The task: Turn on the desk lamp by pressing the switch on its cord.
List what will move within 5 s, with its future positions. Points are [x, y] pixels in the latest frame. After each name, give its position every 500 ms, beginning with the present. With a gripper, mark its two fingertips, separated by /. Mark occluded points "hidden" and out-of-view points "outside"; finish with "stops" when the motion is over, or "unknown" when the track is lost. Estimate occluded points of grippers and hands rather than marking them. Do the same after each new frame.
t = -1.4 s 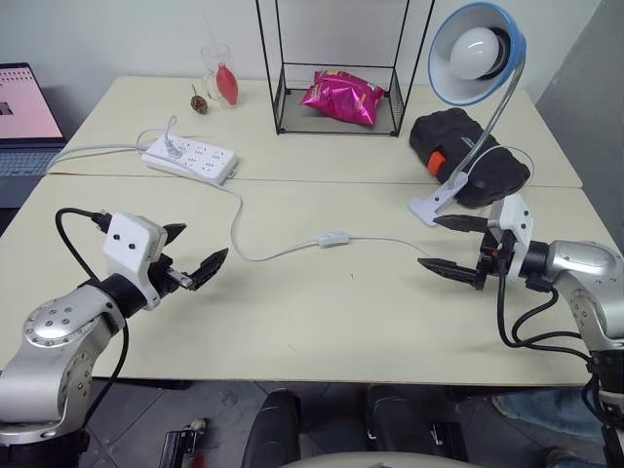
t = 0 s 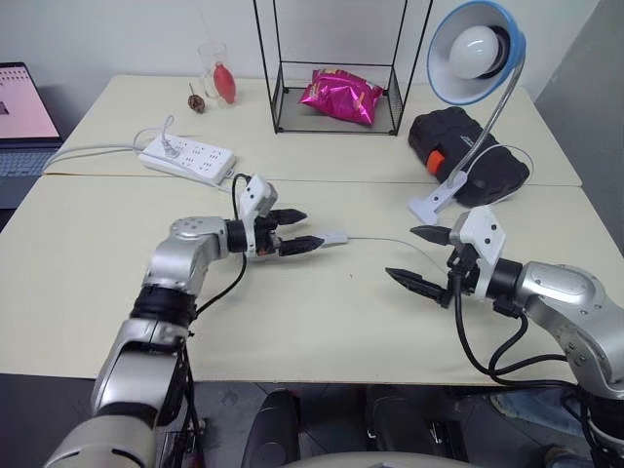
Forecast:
white inline cord switch: [332, 239] [332, 239] [335, 240] [339, 236] [350, 219] [350, 214] [350, 213] stops
left gripper: [307, 215]/[325, 241] [319, 229]/[333, 254] [325, 234]/[336, 253] [330, 230]/[339, 246] [339, 214]/[346, 231] [340, 209]/[350, 226] [339, 209]/[352, 224] stops
right gripper: [409, 229]/[385, 268] [411, 228]/[384, 267] [412, 227]/[384, 266] [411, 233]/[380, 262] [361, 236]/[353, 235] [355, 220]/[347, 203] [355, 214]/[343, 195] stops

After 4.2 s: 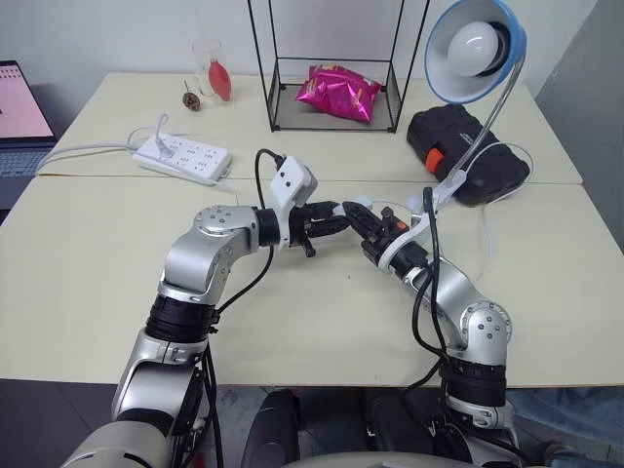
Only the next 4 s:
white inline cord switch: [353, 207] [352, 208] [351, 210] [351, 208] [350, 207] [345, 218] [339, 236] [340, 244] [338, 242]
left gripper: [340, 205]/[351, 221] [340, 205]/[352, 221] [339, 206]/[353, 221] [339, 205]/[351, 221] [338, 204]/[349, 221] [335, 214]/[344, 231] [330, 232]/[338, 246] [331, 237]/[341, 259] [295, 216]/[314, 249]
right gripper: [349, 211]/[342, 203] [351, 212]/[343, 200] [352, 213]/[343, 198] [349, 211]/[341, 199] [346, 210]/[339, 201] [369, 221]/[356, 235] [405, 232]/[385, 276] [418, 224]/[402, 270] [427, 217]/[412, 264]

